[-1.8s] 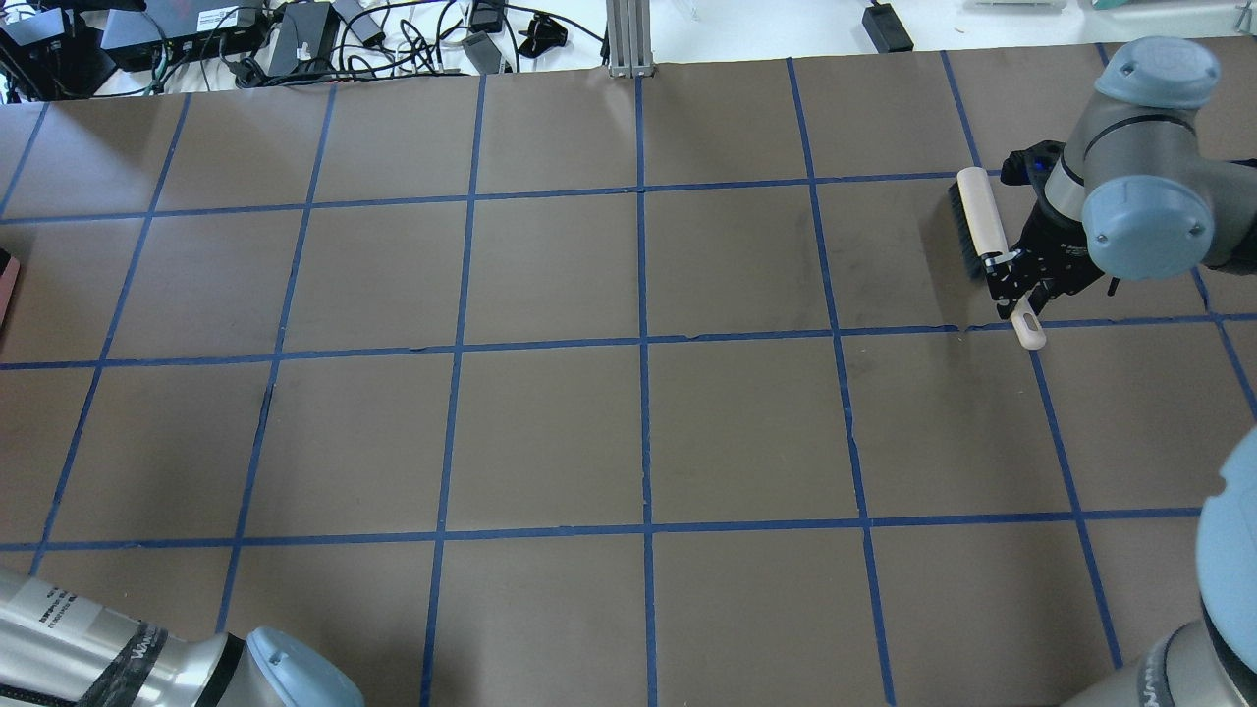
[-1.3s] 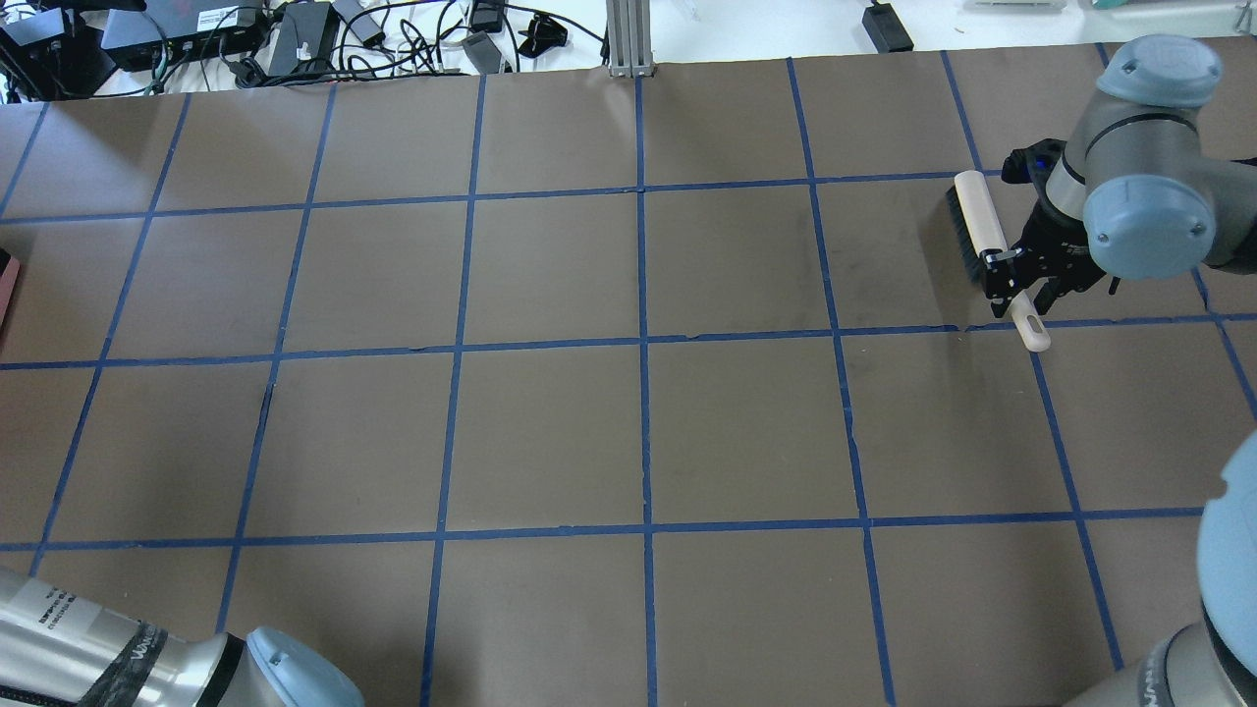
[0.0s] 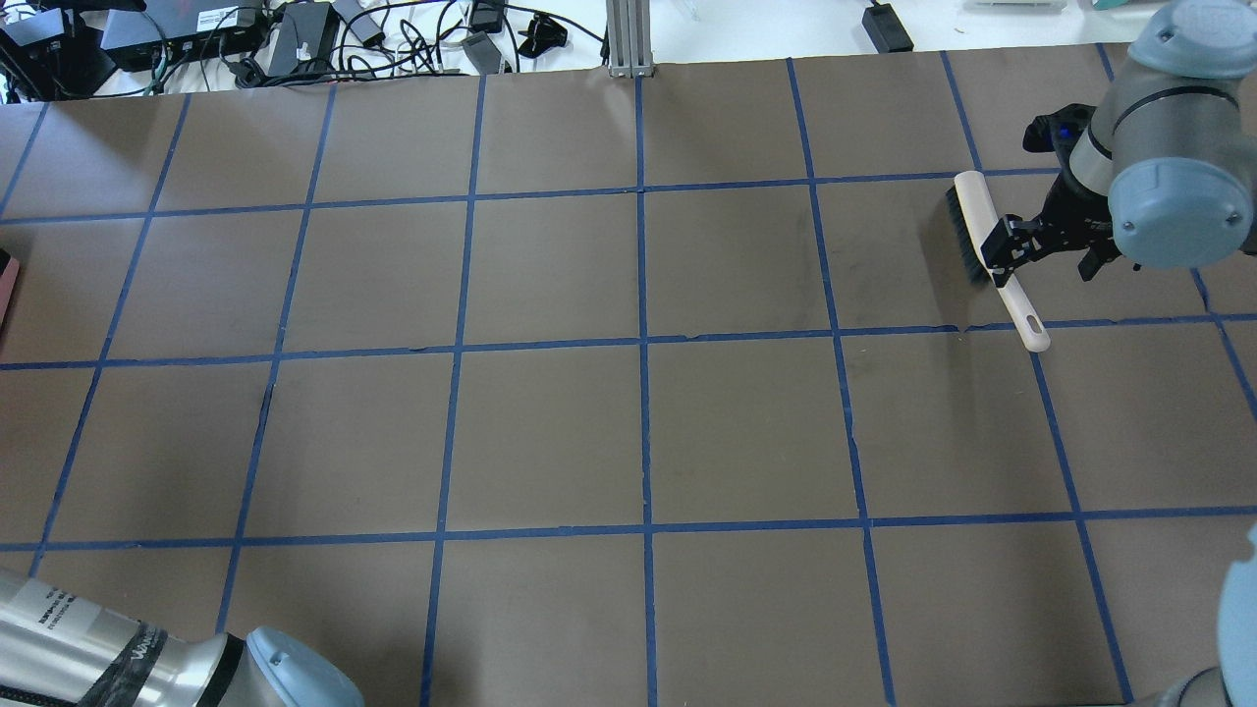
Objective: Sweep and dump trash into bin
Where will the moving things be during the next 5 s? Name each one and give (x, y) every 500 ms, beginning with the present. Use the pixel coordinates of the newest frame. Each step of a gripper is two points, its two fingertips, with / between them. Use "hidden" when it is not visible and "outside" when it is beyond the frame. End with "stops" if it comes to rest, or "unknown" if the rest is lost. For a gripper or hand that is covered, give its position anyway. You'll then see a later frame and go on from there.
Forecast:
robot's right gripper: (1001, 282)/(1078, 276) (1009, 269)/(1093, 262) (992, 261)/(1075, 256) (990, 261)/(1075, 257) (991, 260)/(1076, 255) (987, 262)/(1071, 258) (987, 256)/(1072, 252) (976, 258)/(1059, 255) stops

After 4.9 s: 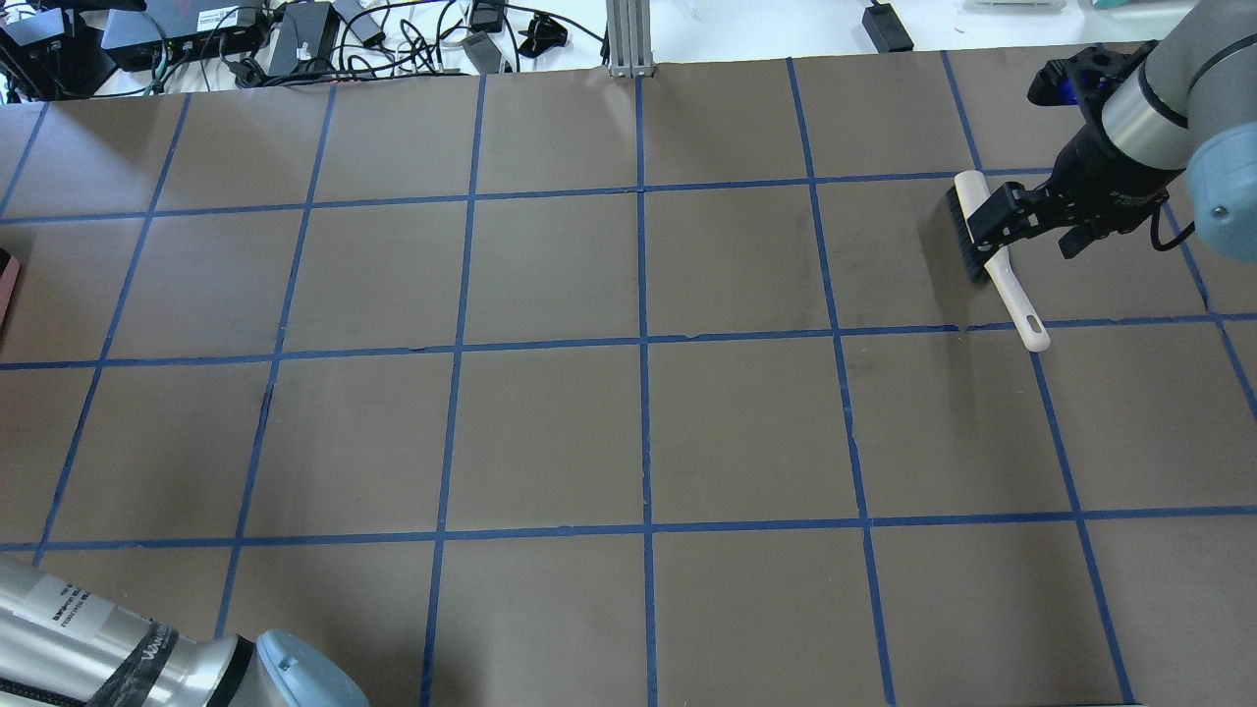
robot's right gripper: (976, 258)/(1058, 252) (970, 256)/(1051, 250) (970, 257)/(1050, 249) (970, 263)/(1049, 253) (970, 265)/(1047, 254) (965, 264)/(1042, 252) (962, 264)/(1037, 252) (962, 265)/(1037, 252) (961, 266)/(1035, 253) (965, 258)/(1040, 245) (995, 224)/(1080, 215)

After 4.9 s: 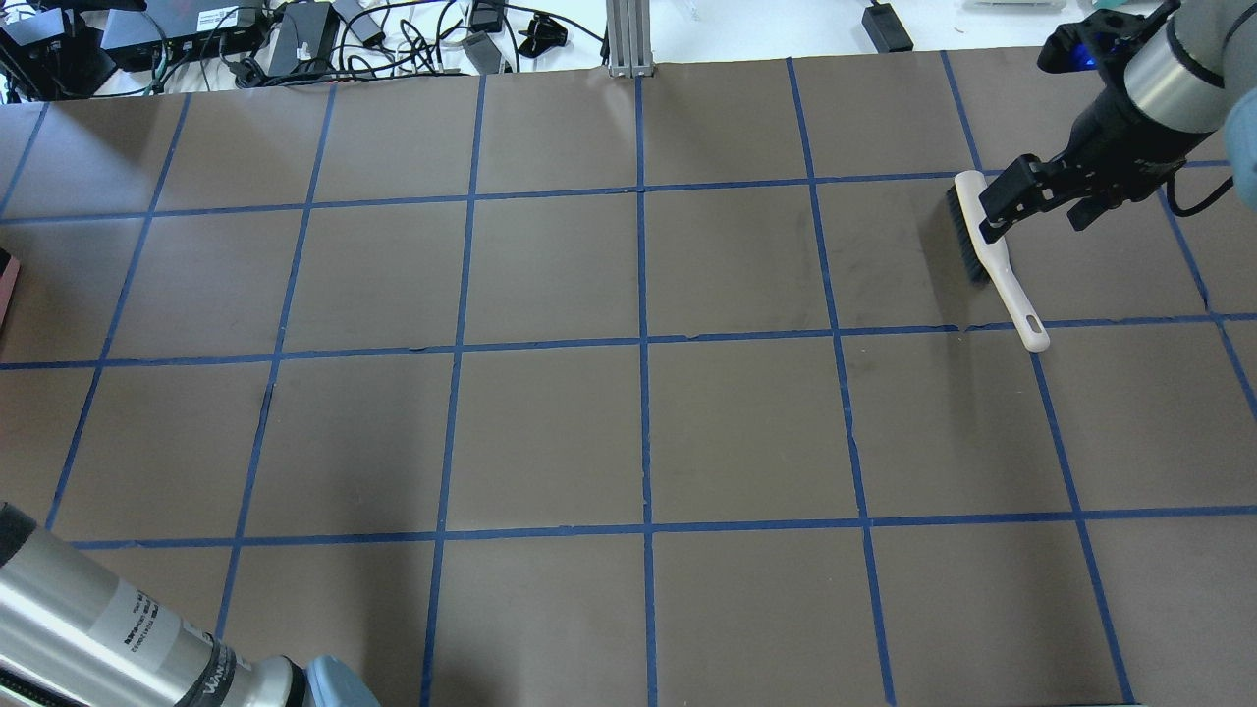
beige dustpan: hidden hidden (47, 173) (166, 133) (283, 115) (342, 168) (369, 197) (390, 208) (406, 228) (413, 242) (411, 253)
robot's left gripper: outside outside outside (50, 118)/(63, 95) (188, 129)/(191, 108) (246, 175)/(252, 158) (269, 187)/(278, 170) (296, 203)/(302, 187) (318, 230)/(324, 214) (320, 238)/(326, 222) (316, 247)/(324, 222)
robot's right gripper: (985, 237)/(1066, 225) (1008, 192)/(1100, 186) (937, 177)/(1036, 170) (845, 207)/(943, 196) (850, 217)/(949, 203) (869, 221)/(968, 201) (865, 225)/(966, 207) (853, 238)/(954, 224) (855, 241)/(955, 227) (866, 245)/(965, 225) (883, 250)/(979, 221)

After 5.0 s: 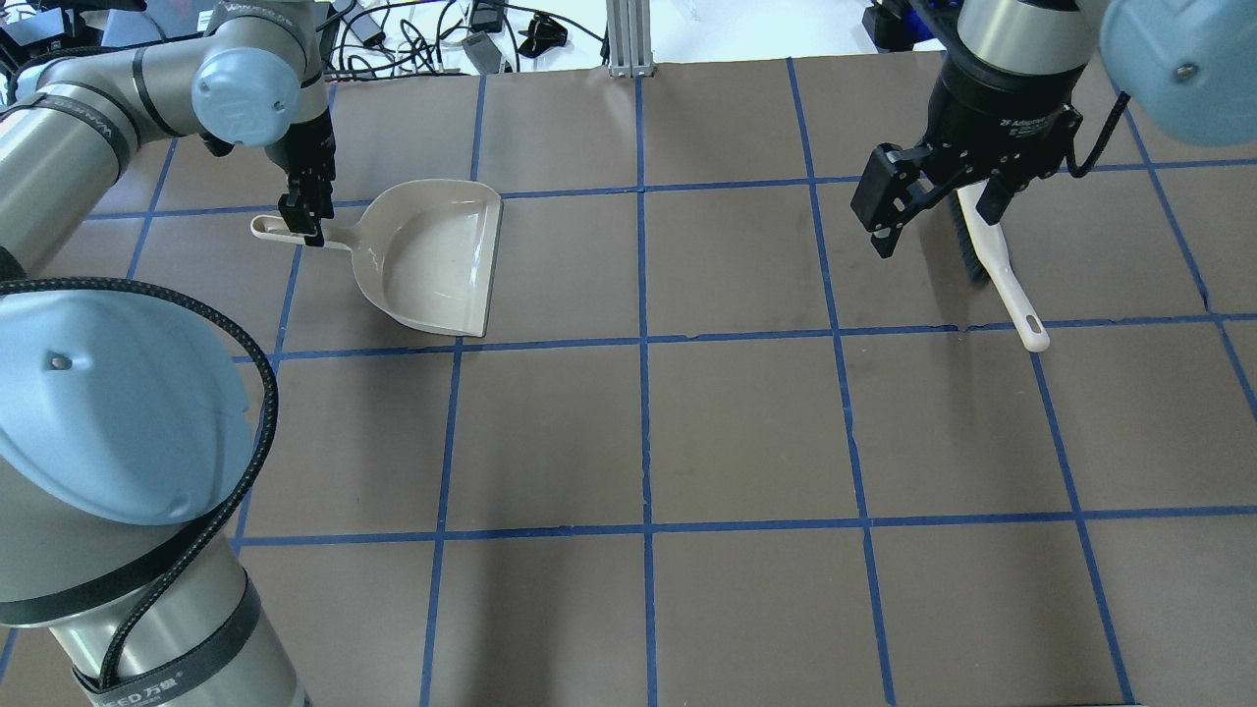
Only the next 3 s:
robot's left gripper: (315, 247)/(324, 222) (297, 233)/(314, 187) (235, 141)/(253, 80) (140, 75)/(195, 15) (211, 94)/(297, 51) (279, 156)/(377, 143) (294, 191)/(399, 192)
robot's right gripper: (882, 250)/(979, 221) (877, 235)/(973, 207) (862, 218)/(957, 191) stops

